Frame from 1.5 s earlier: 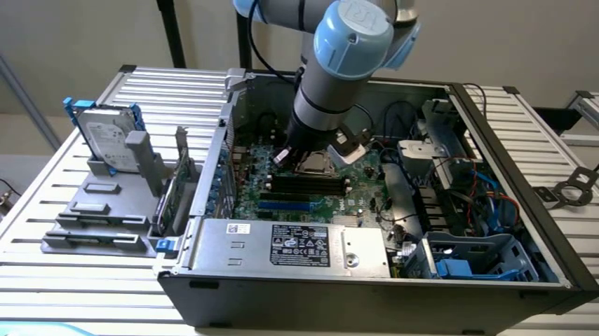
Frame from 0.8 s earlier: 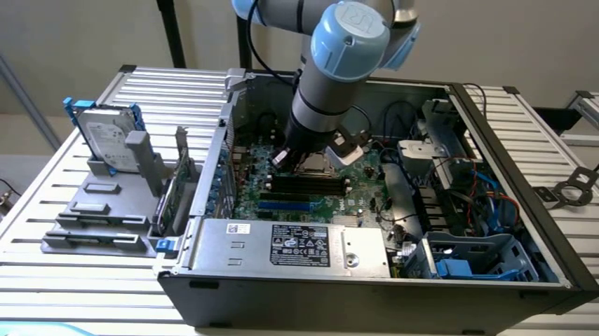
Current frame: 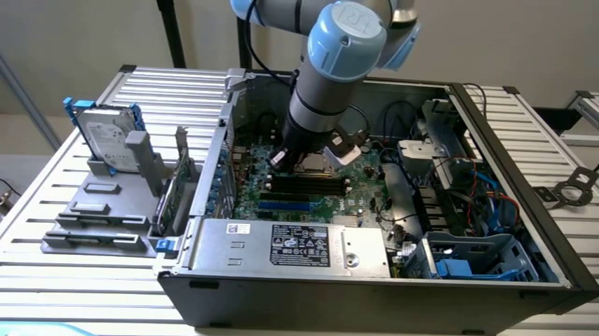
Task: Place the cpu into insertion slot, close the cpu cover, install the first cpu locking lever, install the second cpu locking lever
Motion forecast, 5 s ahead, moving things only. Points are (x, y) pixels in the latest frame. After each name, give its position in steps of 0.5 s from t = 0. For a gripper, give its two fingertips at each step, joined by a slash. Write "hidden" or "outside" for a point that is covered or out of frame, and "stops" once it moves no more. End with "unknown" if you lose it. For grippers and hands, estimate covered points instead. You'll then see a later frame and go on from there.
gripper: (290, 174)/(291, 174) (290, 174)/(290, 174) (290, 172)/(290, 172) (291, 167)/(291, 167) (293, 160)/(293, 160) (296, 156)/(296, 156) (299, 158)/(299, 158) (300, 159)/(300, 159) (299, 163)/(300, 163) (296, 166)/(296, 166) (295, 169)/(295, 169)

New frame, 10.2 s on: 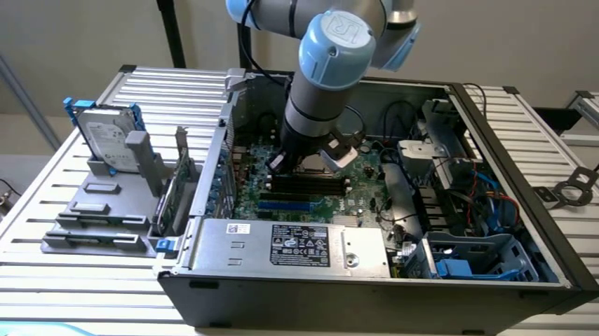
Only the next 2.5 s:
gripper: (291, 175)/(291, 174) (291, 174)/(291, 174) (290, 173)/(291, 173) (290, 169)/(291, 169) (290, 161)/(291, 161) (288, 157)/(289, 157)

